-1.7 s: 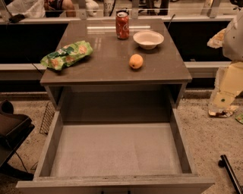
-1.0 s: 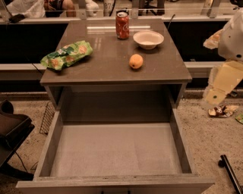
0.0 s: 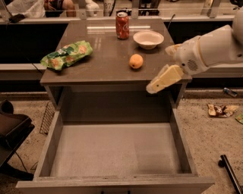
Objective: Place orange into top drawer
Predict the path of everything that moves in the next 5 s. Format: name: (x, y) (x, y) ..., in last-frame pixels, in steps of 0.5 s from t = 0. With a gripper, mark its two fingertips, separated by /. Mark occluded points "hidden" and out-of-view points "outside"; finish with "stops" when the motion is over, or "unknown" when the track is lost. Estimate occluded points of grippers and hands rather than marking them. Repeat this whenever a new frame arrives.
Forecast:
robot gripper with yellow fingers: (149, 90)/(166, 50) (146, 85)/(166, 45) (138, 82)/(159, 44) (130, 79)/(150, 45) (125, 78)/(144, 46) (125, 76)/(142, 49) (125, 75)/(139, 51) (125, 74)/(136, 55) (125, 73)/(131, 61) stops

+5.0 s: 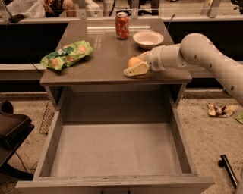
robot gripper with yellow fingers: (125, 73)/(131, 61) (125, 73)/(131, 61) (125, 73)/(131, 61) (125, 73)/(131, 61) (125, 73)/(131, 61) (125, 73)/(131, 61) (125, 73)/(131, 61) (124, 73)/(131, 61) (124, 72)/(137, 55) (124, 72)/(141, 51) (125, 69)/(132, 57)

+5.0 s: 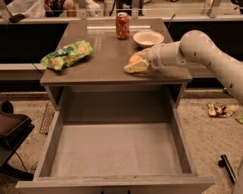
orange: (136, 62) (141, 48) (152, 33) (166, 23) (178, 25) (187, 64) (186, 78) (176, 86) (155, 105) (136, 119) (128, 127)
robot gripper with yellow fingers: (125, 69)/(132, 57) (131, 53)/(137, 43) (142, 38)/(148, 28) (153, 28)/(161, 18) (162, 31)/(172, 19) (172, 69)/(181, 57) (172, 82)/(181, 71) (163, 90)/(171, 79) (143, 109)/(151, 99) (126, 124)/(133, 114) (119, 132)/(125, 122)

